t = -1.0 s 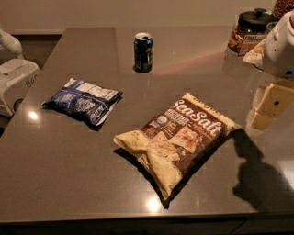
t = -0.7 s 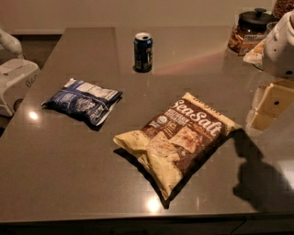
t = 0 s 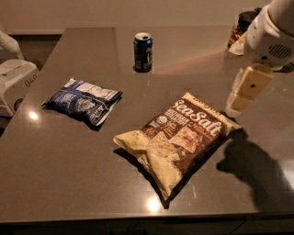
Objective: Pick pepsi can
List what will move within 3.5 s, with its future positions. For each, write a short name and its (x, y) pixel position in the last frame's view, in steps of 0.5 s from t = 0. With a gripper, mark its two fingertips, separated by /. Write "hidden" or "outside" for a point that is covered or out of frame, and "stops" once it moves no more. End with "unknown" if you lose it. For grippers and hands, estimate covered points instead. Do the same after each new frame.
blue pepsi can: (143, 52) (143, 52) (143, 52) (143, 52) (143, 52) (143, 52) (140, 50) (137, 38)
robot gripper: (232, 114)/(231, 101) (209, 97)/(209, 85) (181, 74)/(183, 64) (161, 62)/(171, 49) (141, 56)/(154, 42) (135, 53)/(145, 42) (130, 49)/(137, 40) (128, 36)/(135, 28)

